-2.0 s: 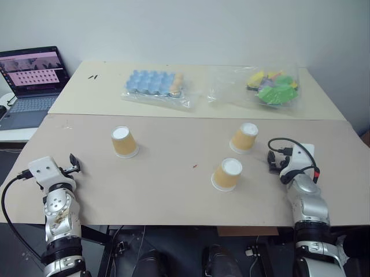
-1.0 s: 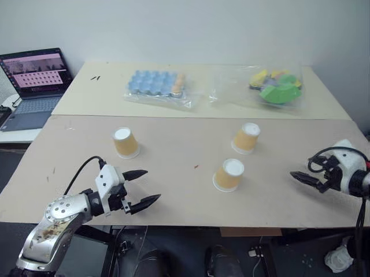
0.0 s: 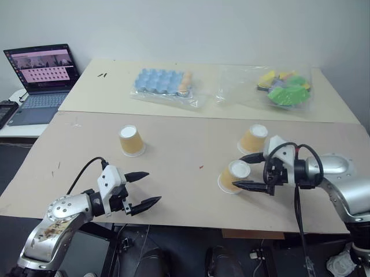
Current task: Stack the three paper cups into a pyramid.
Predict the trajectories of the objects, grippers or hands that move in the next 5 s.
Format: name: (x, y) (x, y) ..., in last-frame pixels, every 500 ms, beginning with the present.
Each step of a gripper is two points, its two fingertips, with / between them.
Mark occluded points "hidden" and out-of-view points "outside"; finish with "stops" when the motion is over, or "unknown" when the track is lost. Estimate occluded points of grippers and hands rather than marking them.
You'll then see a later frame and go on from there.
tan paper cup: (234, 177) (231, 174) (187, 151) (184, 155) (182, 154) (182, 154) (182, 154) (182, 154) (182, 154) (178, 154) (178, 154)
tan paper cup: (253, 140) (253, 140) hidden (250, 140) (246, 137) (247, 137) (247, 137) (248, 137) (216, 154) (204, 155) (204, 154)
left gripper: (162, 197)/(150, 174) (161, 196)/(149, 173) (162, 196)/(149, 173) (161, 196)/(148, 174) (159, 193)/(145, 171) (159, 192)/(145, 170) (157, 192)/(144, 170) (156, 192)/(143, 170) (156, 192)/(143, 171) (156, 191)/(141, 171) (152, 178)/(136, 160)
right gripper: (232, 183)/(239, 159) (231, 177)/(240, 158) (186, 152)/(193, 134) (183, 155)/(187, 134) (243, 176)/(261, 165) (245, 161)/(263, 151) (243, 142)/(260, 134) (241, 127)/(258, 120) (205, 150)/(222, 137) (193, 153)/(209, 138) (198, 153)/(214, 133)

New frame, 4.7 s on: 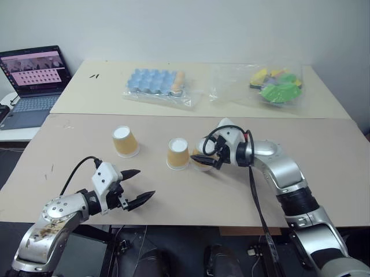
tan paper cup: (125, 142) (126, 140) (127, 138) (134, 132) (159, 106) (184, 80) (197, 110) (198, 125) (199, 131) stops
left gripper: (156, 191)/(141, 171) (150, 169)/(133, 152) (144, 148)/(125, 133) (148, 128)/(129, 114) (173, 101)/(154, 83) (198, 73)/(180, 52) (211, 110)/(201, 86) (211, 127)/(207, 104) (211, 133)/(207, 111) (214, 120)/(208, 96) (190, 91)/(178, 72)
right gripper: (190, 156)/(207, 137) (203, 151)/(219, 131) (215, 145)/(230, 125) (224, 140)/(239, 120) (225, 139)/(240, 120) (225, 137)/(242, 119) (232, 138)/(250, 121) (235, 139)/(254, 122) (235, 140)/(254, 123) (236, 140)/(255, 123) (239, 137)/(259, 123)

